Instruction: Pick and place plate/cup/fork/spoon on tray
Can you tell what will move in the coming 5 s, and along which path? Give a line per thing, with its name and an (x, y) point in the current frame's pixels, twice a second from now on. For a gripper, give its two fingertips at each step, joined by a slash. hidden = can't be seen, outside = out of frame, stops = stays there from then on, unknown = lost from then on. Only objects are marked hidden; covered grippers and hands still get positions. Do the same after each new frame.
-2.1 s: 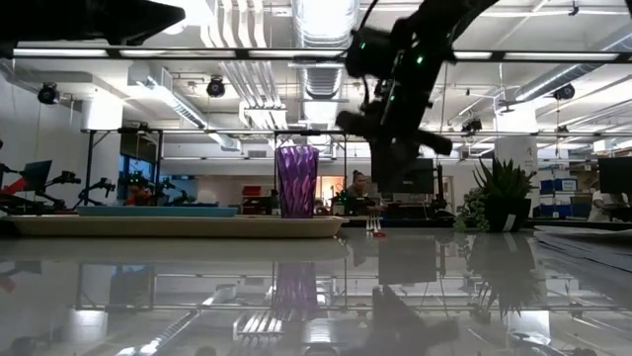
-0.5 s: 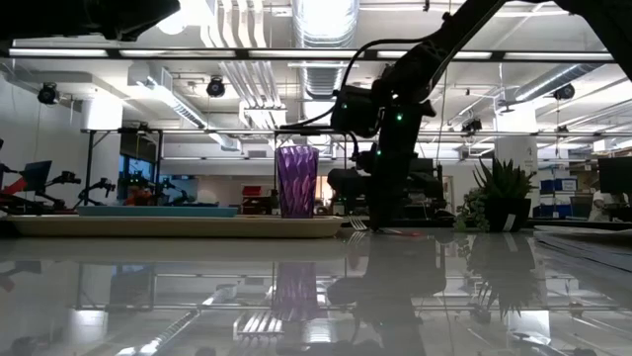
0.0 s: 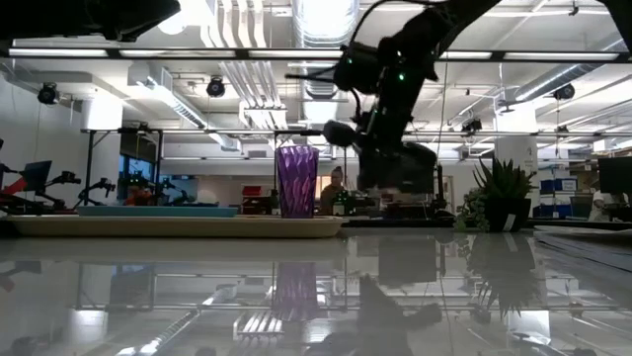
metal fork with red handle: (370, 191) (328, 170) (293, 191) hidden hidden hidden hidden hidden hidden hidden hidden
robot's left gripper: (183, 13)/(182, 12) (183, 11)/(182, 10) outside stops
robot's right gripper: (358, 167)/(358, 167) (319, 142)/(319, 142) (283, 162)/(284, 162) (285, 187)/(285, 187) (294, 193)/(294, 193) (295, 195)/(295, 195) (293, 195)/(297, 196) (293, 191)/(299, 192) (296, 168)/(298, 168) (276, 166)/(276, 166) (280, 179)/(280, 179)

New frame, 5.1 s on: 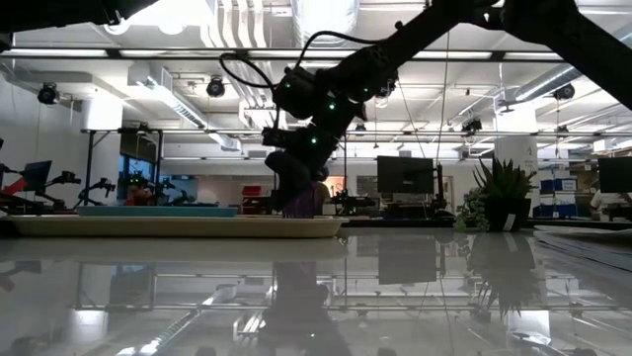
robot's left gripper: outside outside outside outside (181, 6)/(181, 6) (157, 49)/(152, 47) (148, 55)/(146, 54) (135, 56)/(135, 56) (139, 73)/(139, 73) (140, 79)/(140, 79) (140, 81)/(140, 81)
robot's right gripper: (281, 182)/(281, 182) (286, 196)/(286, 196) (293, 198)/(293, 198) (298, 193)/(298, 193) (291, 129)/(291, 129) (372, 79)/(372, 79) (446, 69)/(446, 69) (486, 64)/(486, 64) (511, 44)/(511, 44) (513, 50)/(513, 50) (513, 51)/(512, 51)

